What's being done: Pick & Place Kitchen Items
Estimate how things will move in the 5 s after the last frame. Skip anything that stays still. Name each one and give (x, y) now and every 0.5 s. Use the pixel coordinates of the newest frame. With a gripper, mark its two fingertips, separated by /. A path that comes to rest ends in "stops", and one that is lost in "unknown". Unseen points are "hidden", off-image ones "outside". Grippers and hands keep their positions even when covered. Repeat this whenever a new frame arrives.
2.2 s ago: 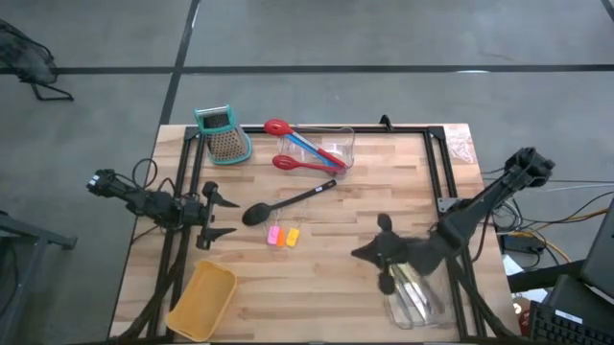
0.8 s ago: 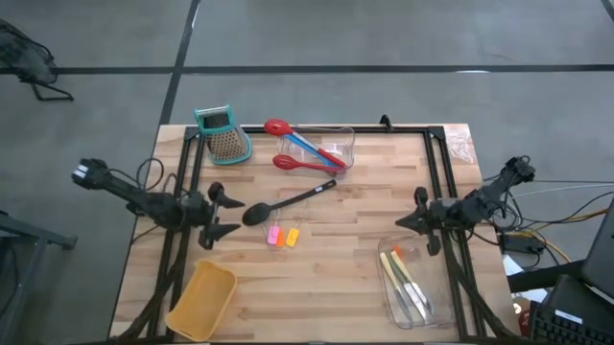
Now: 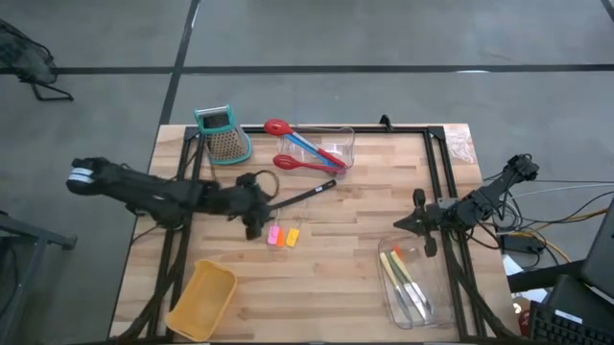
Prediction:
black slotted spoon: (285, 203) (285, 203) (285, 203) (285, 203) (285, 203) (284, 201) (281, 199) (285, 183) (300, 150) (316, 149) (314, 146)
robot's left gripper: (274, 195)/(276, 214) (283, 190)/(287, 206) (289, 193)/(292, 209) (290, 194)/(293, 209) (290, 196)/(292, 205) (290, 199)/(291, 203) (286, 196)/(287, 200) (287, 180)/(288, 184) (297, 141)/(299, 146) (318, 145)/(318, 149) (317, 141)/(316, 145)

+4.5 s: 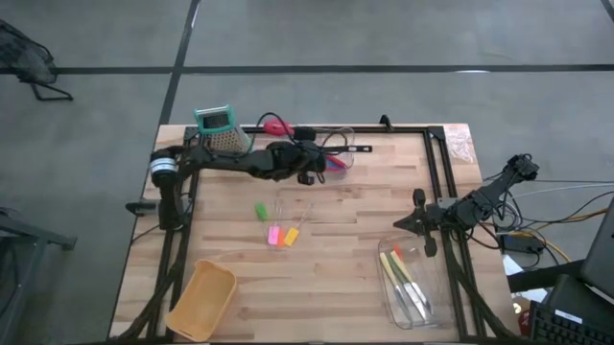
black slotted spoon: (316, 149) (314, 146) (313, 143) (308, 144) (299, 147) stops
robot's left gripper: (318, 145)/(318, 149) (317, 141)/(316, 145) (315, 135)/(315, 139) (316, 138)/(317, 144) (315, 134)/(315, 142) (289, 128)/(292, 138) (264, 174)/(267, 184) (285, 186)/(288, 196) (290, 186)/(292, 196) (279, 192)/(285, 199) (273, 197)/(279, 202)

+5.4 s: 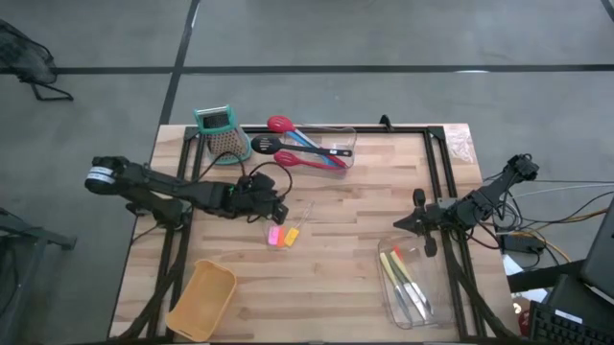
robot's left gripper: (278, 190)/(285, 195) (283, 187)/(289, 192) (275, 200)/(282, 205) (276, 206)/(286, 212) (274, 209)/(284, 215) (276, 210)/(283, 215) (284, 212)/(284, 212) (279, 219)/(279, 219) (258, 266)/(258, 266) (220, 295)/(220, 296) (209, 297)/(209, 298)

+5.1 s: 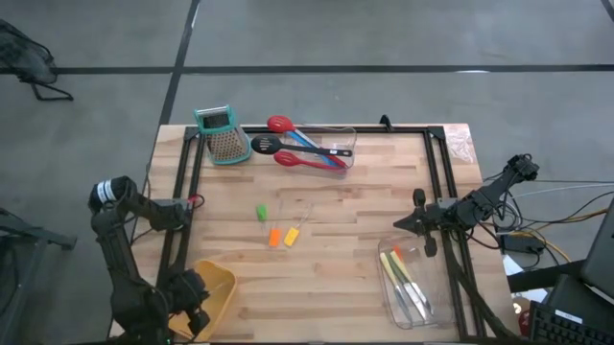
green silicone brush: (263, 219) (263, 219) (263, 219) (263, 219) (263, 219) (263, 219) (263, 219) (263, 219) (263, 221) (264, 221) (265, 234)
robot's left gripper: (209, 297)/(209, 298) (207, 292)/(210, 297) (209, 286)/(213, 294) (239, 245)/(244, 252) (258, 224)/(265, 229) (263, 220)/(270, 223) (266, 225)/(273, 229) (259, 229)/(266, 233) (255, 228)/(261, 232) (258, 230)/(258, 230) (263, 238)/(263, 239)

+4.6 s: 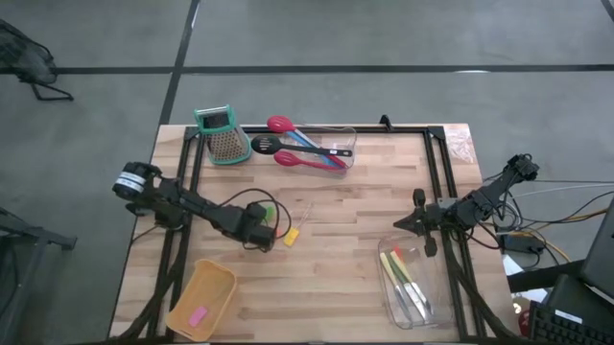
green silicone brush: (264, 221) (266, 238) (248, 254) (230, 271) (212, 287) (214, 289) (215, 290) stops
robot's left gripper: (257, 230)/(258, 230) (261, 245)/(261, 245) (227, 278)/(227, 278) (202, 297)/(203, 298) (203, 301)/(204, 302) (206, 295)/(208, 299) (205, 297)/(209, 302) (208, 292)/(211, 297) (225, 267)/(226, 273) (242, 241)/(245, 248) (261, 237)/(266, 243)

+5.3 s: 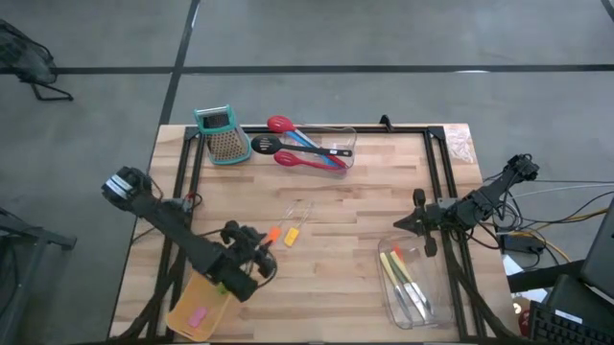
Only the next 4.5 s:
orange silicone brush: (279, 226) (279, 226) (279, 226) (280, 226) (281, 226) (282, 225) (279, 231) (250, 257) (212, 293) (212, 295)
robot's left gripper: (268, 235)/(273, 241) (275, 230)/(280, 235) (278, 232)/(283, 237) (275, 229)/(284, 238) (272, 230)/(281, 240) (272, 233)/(277, 239) (272, 239)/(273, 241) (253, 273)/(253, 275) (213, 298)/(213, 300) (196, 309)/(197, 311)

